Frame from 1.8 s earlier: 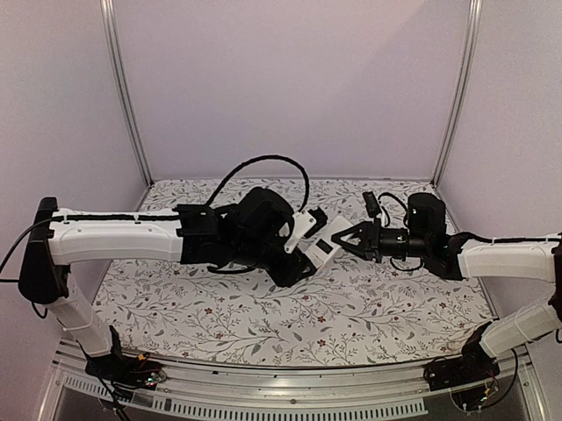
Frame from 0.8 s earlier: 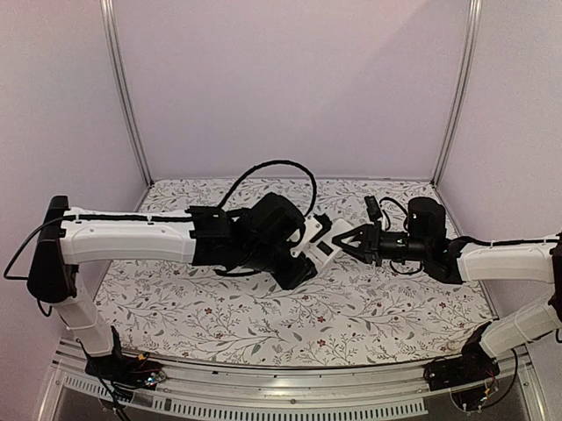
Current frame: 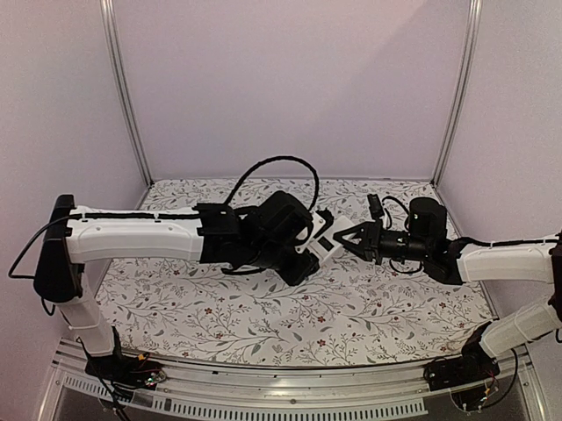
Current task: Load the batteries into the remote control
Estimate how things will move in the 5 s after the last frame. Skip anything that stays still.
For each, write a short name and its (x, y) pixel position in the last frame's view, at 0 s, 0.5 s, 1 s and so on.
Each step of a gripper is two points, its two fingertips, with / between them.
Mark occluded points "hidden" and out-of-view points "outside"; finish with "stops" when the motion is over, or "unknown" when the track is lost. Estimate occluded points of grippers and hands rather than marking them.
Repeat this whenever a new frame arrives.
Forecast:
white and red remote control: (328, 243) (327, 243) (326, 243) (327, 243) (327, 245) (324, 251) (313, 271) (308, 287) (314, 293) (318, 296) (318, 296)
robot's left gripper: (301, 254)/(315, 267) (298, 257)/(312, 270) (298, 254)/(311, 268) (298, 252)/(312, 267) (302, 254)/(315, 269) (300, 259)/(313, 273) (262, 253)/(276, 263) (260, 256)/(274, 266) (259, 258)/(273, 268) (267, 271)/(278, 283) (271, 279)/(280, 294)
robot's right gripper: (334, 237)/(336, 240) (333, 239)/(334, 242) (333, 238)/(334, 241) (334, 238)/(335, 240) (334, 239)/(335, 241) (333, 244)/(334, 246) (317, 271)/(319, 274) (310, 280)/(314, 284) (321, 290)/(331, 298) (340, 302)/(356, 310) (334, 272)/(351, 277)

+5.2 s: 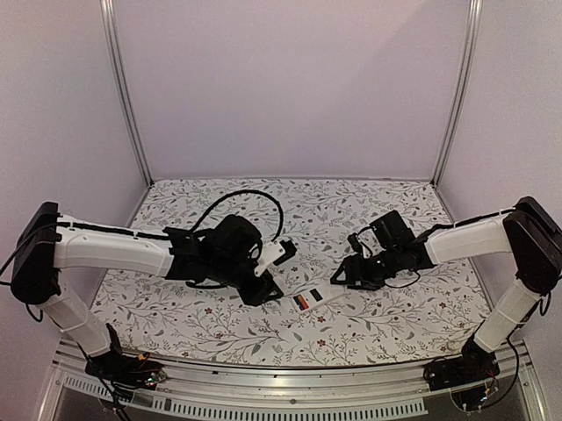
robot's left gripper: (272, 281)/(281, 296) (273, 286)/(281, 302) (280, 293)/(284, 311) (289, 289)/(293, 310) (288, 281)/(293, 305) (260, 270)/(278, 291) (261, 286)/(277, 291) (265, 297)/(279, 300) (273, 298)/(286, 300) stops
robot's right gripper: (332, 281)/(348, 285) (327, 298)/(338, 301) (329, 283)/(338, 285) (300, 288)/(305, 291) (294, 290)/(294, 290) (287, 292)/(287, 292) (285, 300)/(286, 301) (288, 299)/(290, 299) (291, 297)/(293, 298) (293, 293)/(297, 294) (300, 285)/(306, 286)

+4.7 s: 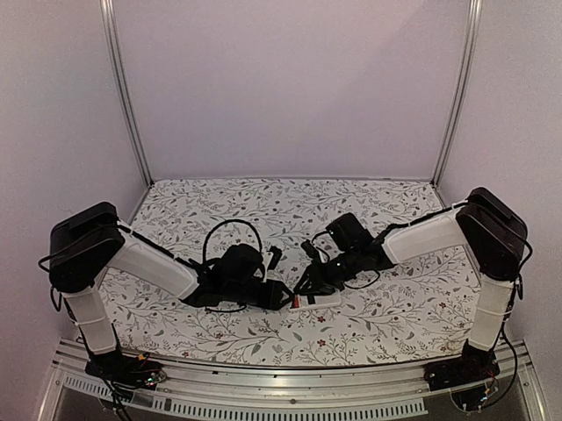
robot's left gripper: (282, 296)/(293, 298) (277, 295)/(291, 297) (268, 295)/(282, 297) (276, 297)/(287, 298) (279, 300)/(288, 300) (283, 301)/(291, 300) (281, 303)/(288, 301) (279, 304)/(287, 302) stops
robot's right gripper: (295, 292)/(300, 293) (309, 281)/(316, 283) (338, 287)/(346, 289) (338, 298)/(346, 300) (336, 299)/(342, 301) (335, 301)/(341, 302) (334, 305)/(338, 306) (332, 309)/(337, 310) stops

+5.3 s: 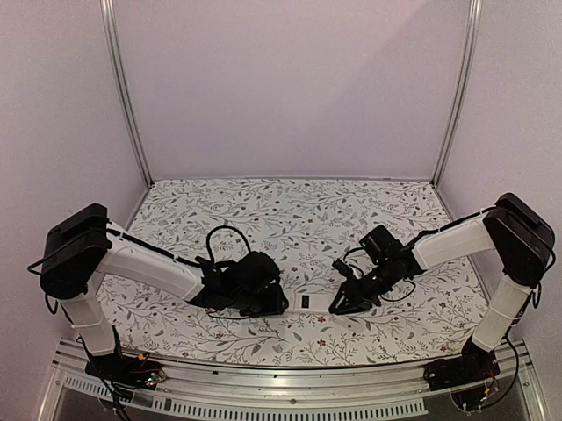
robot's left gripper: (273, 307)/(286, 305) (270, 303)/(286, 302) (272, 295)/(288, 294) (277, 299)/(288, 298) (279, 301)/(289, 300) (280, 302)/(289, 302) (281, 302)/(289, 302) (283, 302)/(290, 302) (283, 303)/(293, 302) (282, 303)/(292, 302) (278, 307)/(289, 306)
robot's right gripper: (331, 311)/(337, 312) (331, 309)/(338, 311) (331, 308)/(338, 310) (334, 294)/(341, 295) (315, 284)/(319, 285) (338, 296)/(345, 297) (334, 308)/(341, 309) (332, 311)/(335, 312) (332, 311)/(334, 312) (334, 310)/(336, 311) (332, 306)/(334, 307)

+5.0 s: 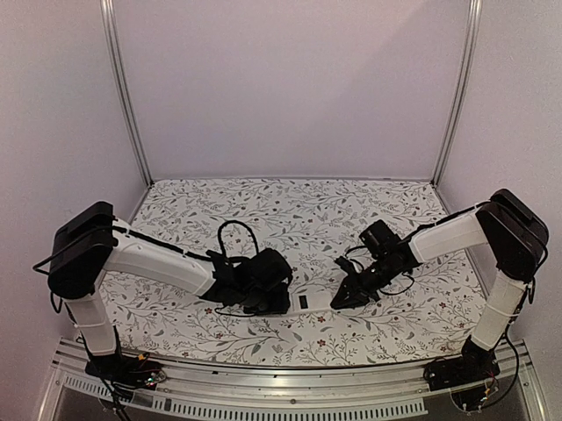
robot's left gripper: (277, 307)/(289, 306) (274, 309)/(286, 309) (277, 307)/(285, 308) (277, 308)/(285, 308) (275, 307)/(288, 306) (263, 308)/(282, 308) (264, 306)/(279, 306) (270, 307)/(284, 307) (266, 277)/(298, 290) (291, 283)/(301, 308) (292, 297)/(294, 314)
robot's right gripper: (332, 306)/(334, 307) (329, 301)/(331, 302) (329, 302)/(331, 303) (328, 303)/(330, 304) (327, 304)/(330, 306) (320, 308)/(324, 310) (320, 308)/(324, 310) (321, 310)/(325, 312) (332, 291)/(341, 295) (348, 272)/(358, 275) (358, 270)/(368, 272)

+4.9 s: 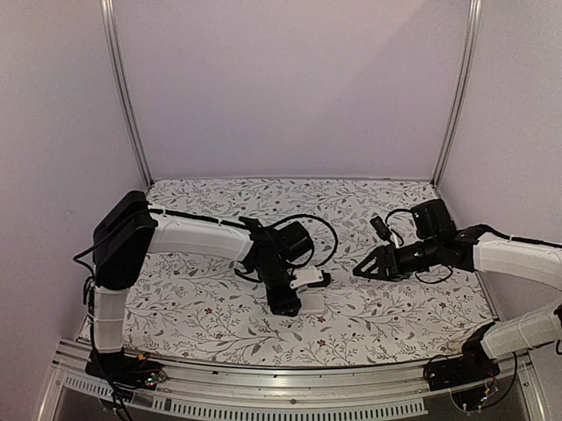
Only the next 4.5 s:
white and red remote control: (297, 304) (303, 306) (305, 314) (302, 312) (300, 312) (302, 320) (313, 327) (318, 294) (304, 284) (301, 278)
robot's left gripper: (290, 295)/(294, 316) (298, 300)/(300, 316) (306, 309)/(302, 318) (304, 314)/(293, 317) (304, 318)/(292, 319) (303, 319)/(290, 317) (293, 273)/(281, 282) (237, 207)/(264, 223) (285, 251)/(314, 275) (295, 267)/(313, 281)
robot's right gripper: (355, 272)/(365, 274) (361, 269)/(371, 270) (359, 284)/(361, 273) (346, 314)/(341, 292) (335, 325)/(330, 302) (328, 312)/(325, 300) (330, 316)/(330, 312) (333, 262)/(334, 261) (317, 255)/(319, 256) (317, 253)/(319, 253)

